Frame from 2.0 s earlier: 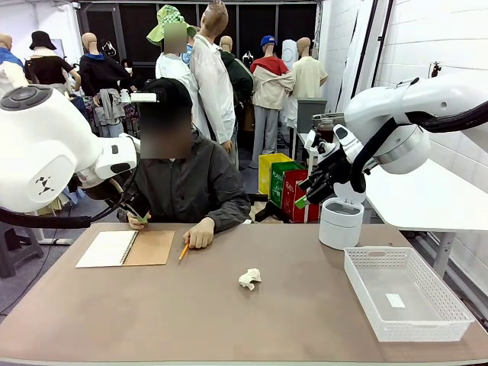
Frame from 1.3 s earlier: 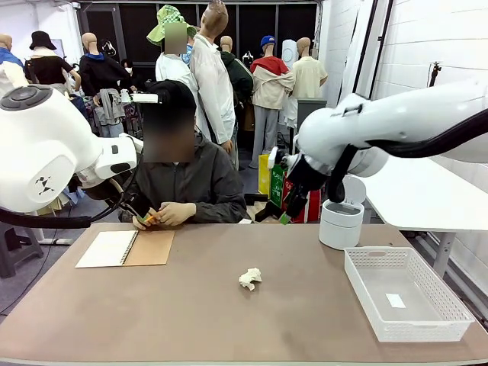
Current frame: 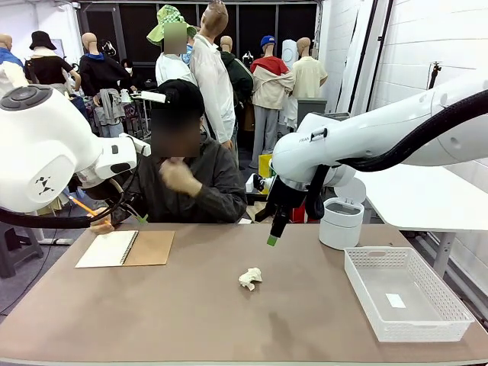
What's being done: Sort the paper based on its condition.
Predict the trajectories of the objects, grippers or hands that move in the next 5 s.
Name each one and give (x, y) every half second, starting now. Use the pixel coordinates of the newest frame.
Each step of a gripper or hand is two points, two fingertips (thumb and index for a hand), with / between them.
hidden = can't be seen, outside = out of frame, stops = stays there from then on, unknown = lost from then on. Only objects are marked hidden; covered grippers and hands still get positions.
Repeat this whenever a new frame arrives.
orange pencil: (88, 210) (95, 224) (101, 237) (103, 241) stops
hand on the left: (106, 218)/(111, 226) (110, 231)/(112, 239) (114, 244)/(113, 251) (116, 250)/(114, 255) stops
hand on the right: (169, 160)/(163, 165) (151, 193)/(143, 203) (133, 225)/(123, 241) (131, 231)/(119, 250) stops
robot's right gripper: (275, 228)/(269, 244) (265, 243)/(257, 261) (256, 253)/(249, 271) (255, 260)/(248, 279) (255, 264)/(248, 284) (253, 264)/(246, 284) (253, 267)/(247, 287) (254, 267)/(248, 287) (254, 273)/(249, 288) (253, 276)/(250, 286) (253, 279)/(252, 281)

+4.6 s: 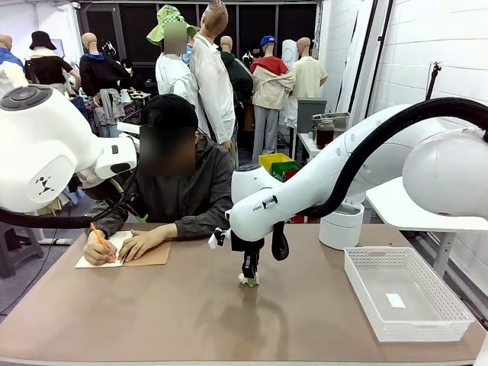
crumpled paper ball: (249, 279) (252, 271) (278, 238) (300, 213) (309, 203) (315, 201) (330, 201) (334, 201) (338, 201) (341, 202) (343, 206)
orange pencil: (102, 241) (102, 241) (100, 243) (99, 243) (98, 242) (96, 242) (96, 243) (94, 243) stops
hand on the left: (114, 252)/(111, 257) (115, 252)/(111, 257) (112, 252)/(108, 258) (111, 252)/(107, 258) (110, 252)/(106, 258) (108, 252)/(104, 258) (109, 252)/(105, 258) (107, 253)/(103, 258) stops
robot's right gripper: (253, 277)/(251, 285) (253, 279)/(252, 281) (278, 244)/(278, 245) (313, 208)/(312, 210) (314, 205)/(313, 207) (319, 198)/(318, 200) (332, 202)/(331, 204) (339, 198)/(338, 200) (340, 196)/(339, 198) (342, 200)/(341, 202) (345, 202)/(344, 204)

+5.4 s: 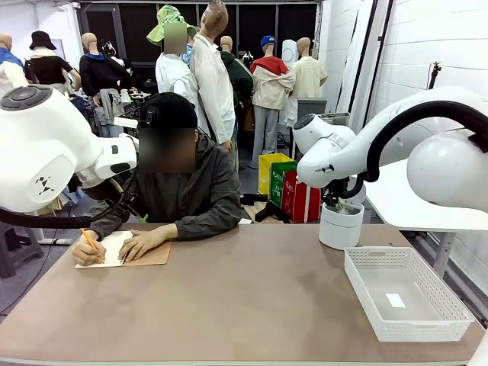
robot's right gripper: (347, 197)/(341, 207) (349, 187)/(337, 206) (347, 186)/(335, 205) (347, 187)/(335, 205) (347, 187)/(335, 205) (346, 187)/(334, 205) (325, 174)/(311, 191) (311, 172)/(298, 187) (311, 184)/(296, 196) (296, 183)/(283, 195) (293, 180)/(281, 193)

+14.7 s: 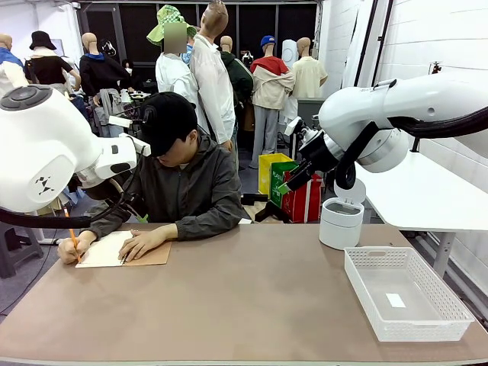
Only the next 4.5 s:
orange pencil: (72, 236) (69, 235) (102, 235) (145, 242) (190, 250) stops
white notebook sheet: (108, 249) (108, 249) (108, 249) (108, 249) (108, 249) (108, 249) (108, 249) (109, 246) (110, 245) (117, 236)
hand on the left: (82, 249)/(78, 256) (80, 249)/(75, 255) (96, 237)/(98, 241) (107, 243)/(105, 248) (116, 254)/(107, 261) (114, 256)/(104, 260) (112, 261)/(104, 266) (116, 257)/(111, 263) (117, 253)/(111, 262) (134, 240)/(128, 247)
hand on the right: (131, 231)/(119, 255) (131, 231)/(119, 255) (129, 228)/(125, 243) (154, 237)/(156, 244) (185, 248)/(194, 249) (181, 250)/(194, 252) (181, 250)/(194, 252) (181, 250)/(194, 252) (136, 241)/(128, 255) (137, 241)/(128, 255)

